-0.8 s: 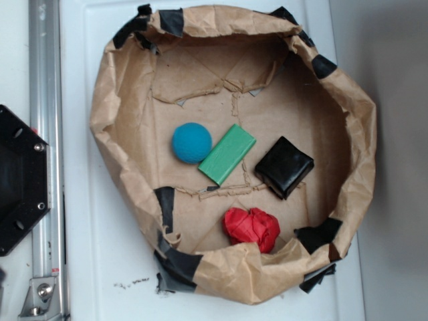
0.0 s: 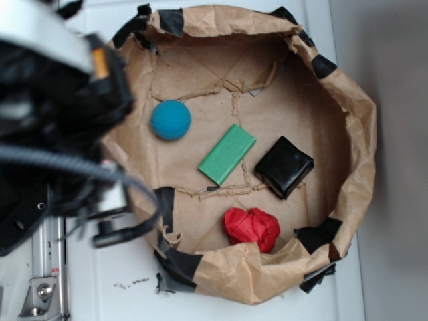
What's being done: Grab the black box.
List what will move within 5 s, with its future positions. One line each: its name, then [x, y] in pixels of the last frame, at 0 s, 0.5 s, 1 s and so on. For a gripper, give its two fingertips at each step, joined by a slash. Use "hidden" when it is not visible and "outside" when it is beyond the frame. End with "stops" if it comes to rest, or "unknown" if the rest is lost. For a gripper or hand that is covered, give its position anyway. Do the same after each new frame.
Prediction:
blue ball: [171, 120] [173, 129] [177, 130] hidden hidden hidden [177, 130] hidden hidden hidden [177, 130]
green block: [227, 154] [227, 154] [227, 154] [227, 154] [218, 153] hidden [210, 152] [210, 152] [210, 152] hidden [210, 152]
black box: [284, 167] [284, 167] [284, 167] hidden hidden hidden [284, 162] hidden hidden hidden [292, 154]
red crumpled paper: [251, 229] [251, 229] [251, 229] [251, 228] [222, 233] [194, 239] stops
gripper: [90, 114]/[110, 187] [198, 119]/[235, 177] [250, 142]/[288, 194] [275, 164]/[305, 204] [249, 166]/[256, 217] [222, 135]/[211, 221] [233, 107]/[231, 186] [267, 120]/[264, 191] [280, 133]/[277, 203] [271, 125]/[267, 195] [271, 107]/[274, 173]

